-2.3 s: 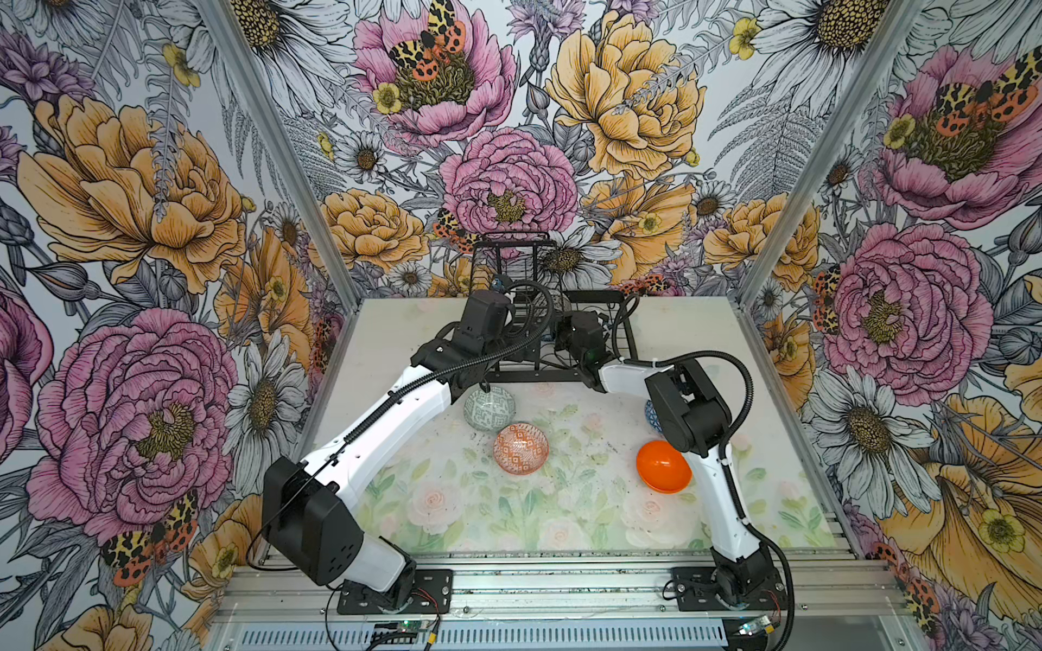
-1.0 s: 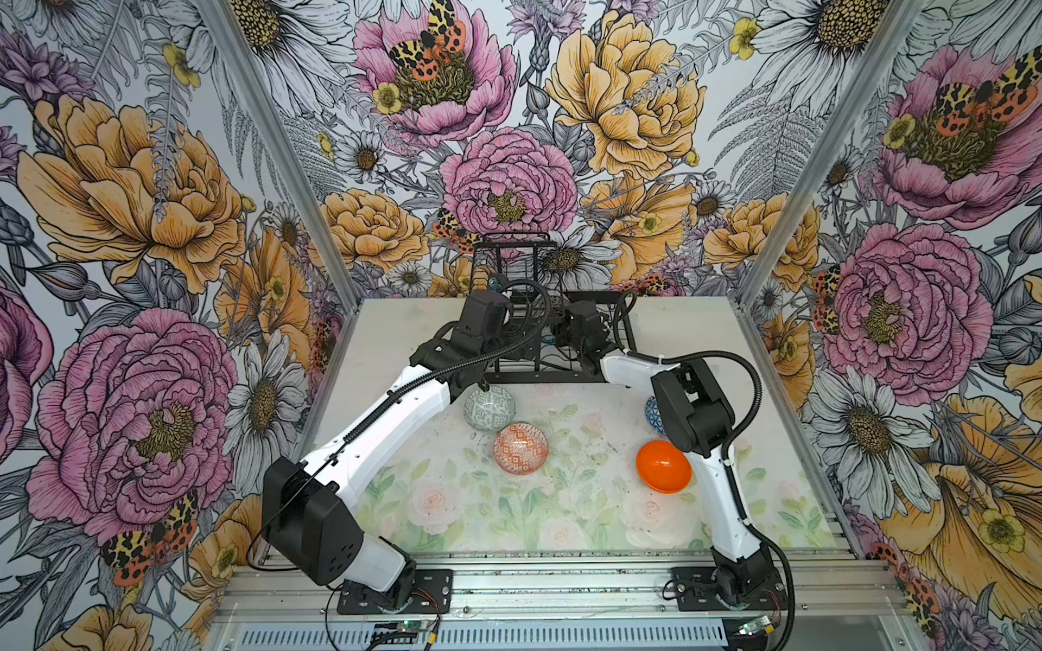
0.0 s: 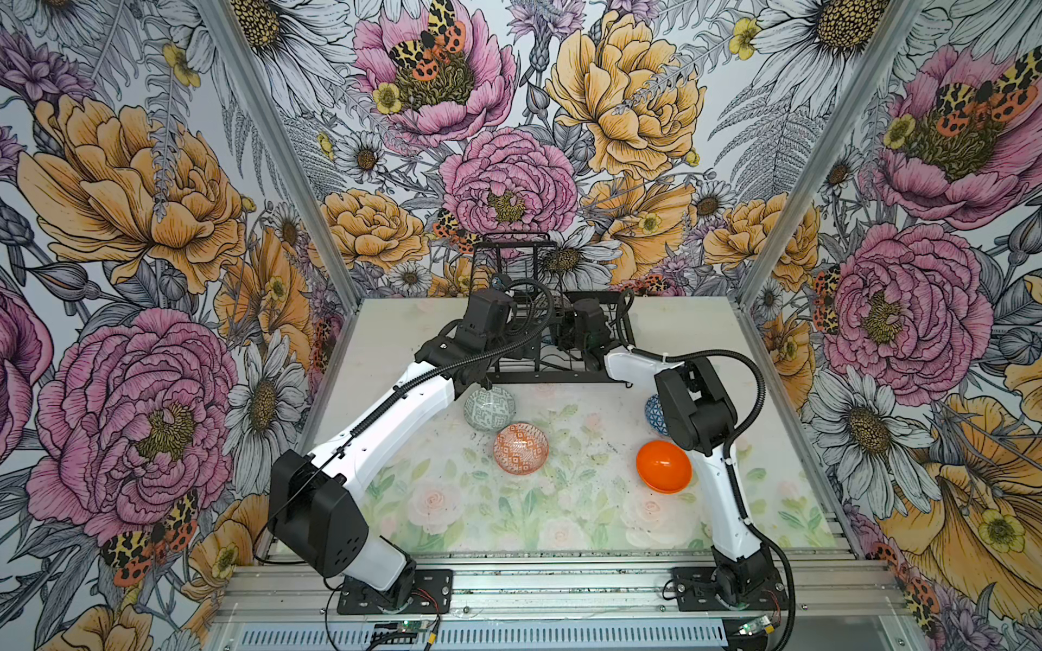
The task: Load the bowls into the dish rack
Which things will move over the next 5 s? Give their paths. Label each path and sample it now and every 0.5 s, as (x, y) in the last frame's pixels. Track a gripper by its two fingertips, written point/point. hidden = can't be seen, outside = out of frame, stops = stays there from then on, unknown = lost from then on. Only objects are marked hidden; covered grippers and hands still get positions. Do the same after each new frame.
left gripper: (524, 304)/(541, 321) (526, 303)/(542, 321) (527, 304)/(543, 322) (529, 308)/(544, 326) (524, 314)/(539, 332) (509, 327)/(525, 346) (484, 363)/(501, 379) (465, 382)/(484, 402) (458, 387)/(479, 407) stops
right gripper: (552, 321)/(557, 334) (555, 319)/(560, 334) (563, 317)/(565, 339) (573, 315)/(574, 343) (583, 312)/(589, 346) (589, 312)/(607, 348) (563, 369)/(580, 392) (543, 426)/(545, 439) (537, 438)/(535, 451) (539, 440)/(538, 451) (547, 434)/(545, 445)

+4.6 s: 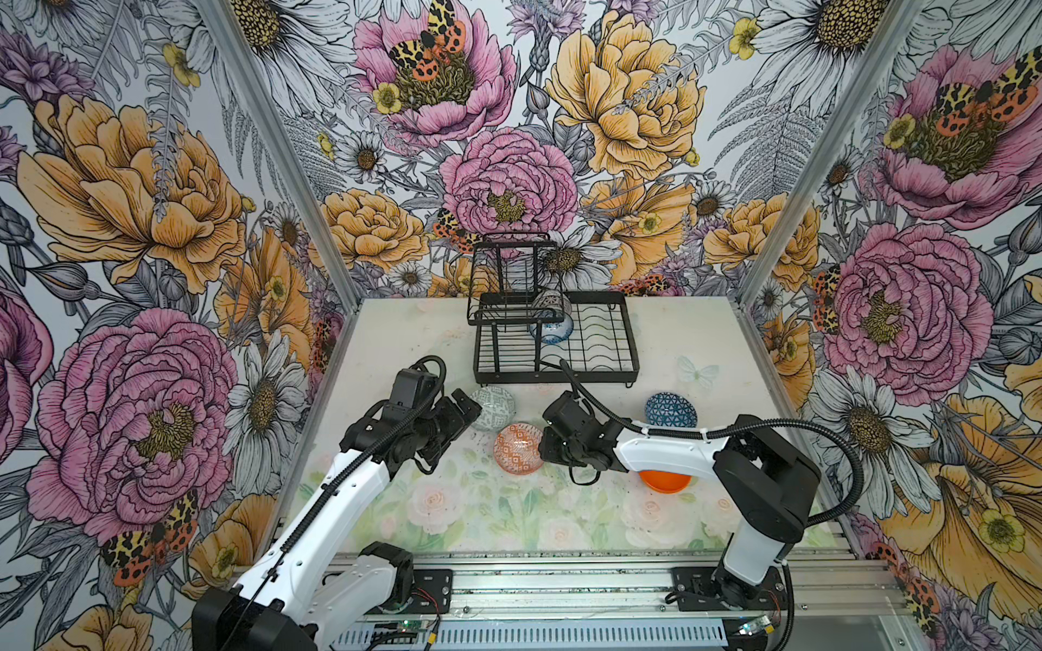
red and white patterned bowl: (521, 448) (529, 438) (532, 431) (541, 418) (549, 342) (552, 306) (550, 307) (548, 309) (543, 310) (533, 306) (534, 294)
left gripper: (459, 391)/(480, 410) (459, 395)/(480, 414) (463, 393)/(483, 412) (482, 365)/(500, 384) (501, 321)/(520, 340) (511, 301)/(531, 319) (516, 300)/(534, 318) (519, 302)/(534, 321) (518, 305)/(531, 326) (511, 304)/(524, 326) (514, 294)/(526, 311)
right gripper: (541, 441)/(539, 451) (549, 432)/(547, 443) (552, 424)/(550, 436) (562, 412)/(558, 425) (573, 342)/(567, 358) (576, 309)/(570, 328) (575, 310)/(568, 329) (572, 312)/(565, 330) (565, 310)/(561, 332) (560, 295)/(561, 325) (578, 245)/(590, 285)

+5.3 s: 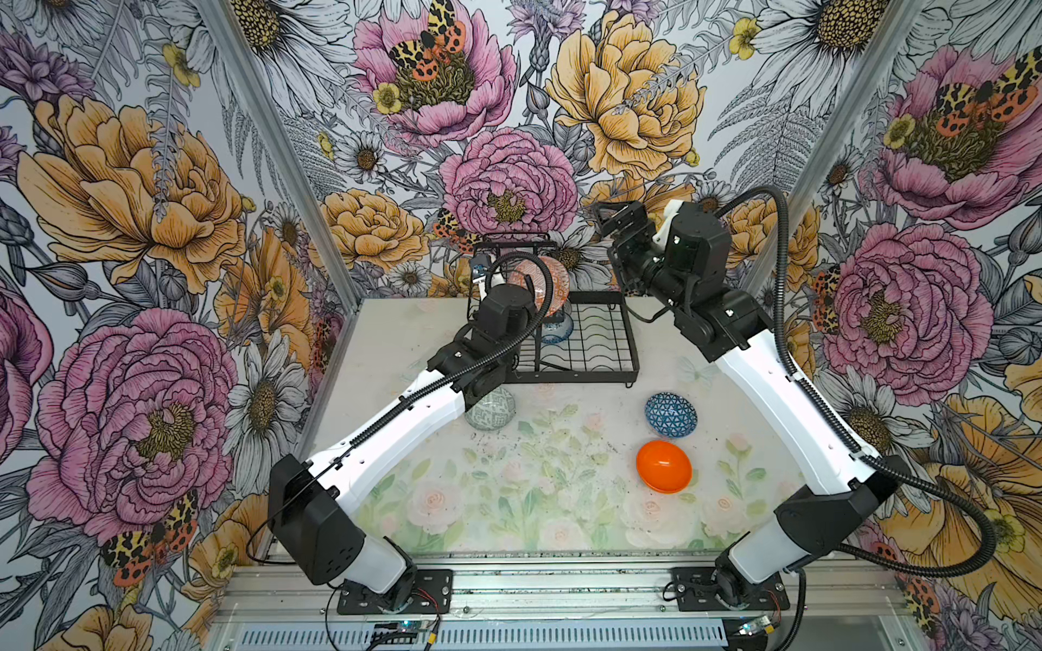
red and white patterned bowl: (537, 286) (532, 283) (530, 282) (530, 282) (530, 283) (529, 282) (550, 277) (581, 277) (589, 292) (598, 307) (601, 322)
left gripper: (518, 288)/(529, 299) (516, 288)/(529, 296) (514, 286)/(527, 295) (514, 287)/(527, 295) (512, 289)/(528, 296) (505, 290)/(531, 296) (500, 293)/(528, 300) (493, 295)/(523, 303) stops
right gripper: (591, 210)/(611, 257) (558, 207)/(575, 260) (538, 212)/(555, 260) (529, 232)/(544, 268) (531, 250)/(542, 270) (532, 254)/(541, 270) (548, 252)/(560, 272) (580, 251)/(591, 273) (587, 268)/(598, 290) (594, 286)/(605, 306) (596, 303)/(607, 322)

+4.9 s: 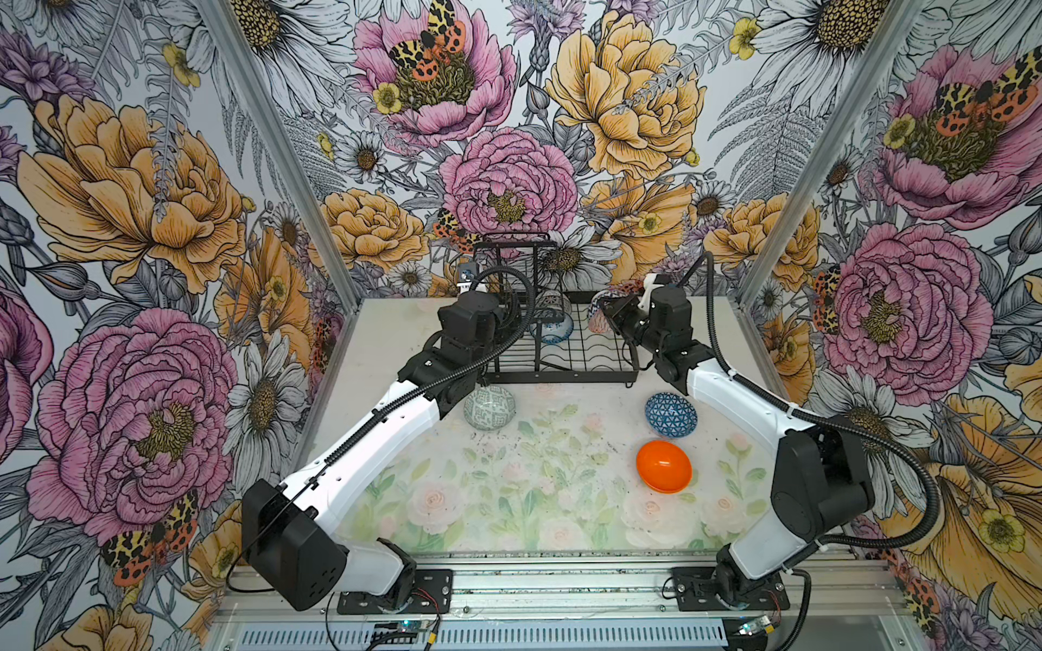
red and white patterned bowl: (604, 319) (589, 332) (572, 341) (564, 343) stops
left gripper: (493, 299)/(516, 311) (491, 303)/(513, 314) (489, 304)/(510, 316) (488, 304)/(510, 316) (488, 304)/(510, 316) (488, 306)/(510, 318) (487, 309)/(508, 322) (480, 317)/(502, 330) stops
right gripper: (599, 299)/(611, 319) (584, 316)/(594, 333) (566, 327)/(576, 343) (553, 328)/(562, 345) (545, 329)/(555, 345) (543, 332)/(553, 347) (542, 337)/(552, 352) (545, 339)/(554, 353) stops

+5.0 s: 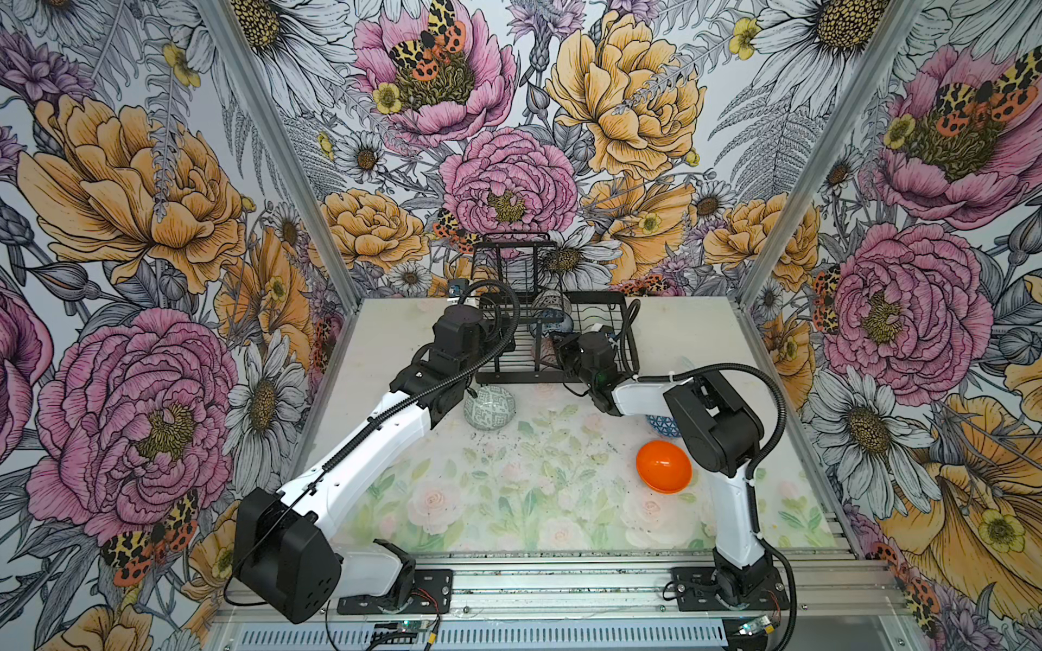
left gripper: (484, 319)/(505, 332) (485, 319)/(506, 332) (490, 321)/(511, 334) (497, 322)/(516, 337) (498, 324)/(518, 339) (490, 343)/(508, 360) (475, 366)/(491, 386) (462, 378)/(478, 399) (459, 386)/(475, 407) (459, 393)/(475, 414) (461, 394)/(479, 415)
right gripper: (554, 337)/(560, 353) (558, 335)/(565, 353) (562, 335)/(568, 355) (570, 337)/(576, 358) (573, 334)/(580, 358) (558, 348)/(565, 370) (537, 367)/(541, 387) (520, 375)/(522, 394) (501, 384)/(506, 402) (504, 390)/(508, 406) (510, 392)/(513, 409)

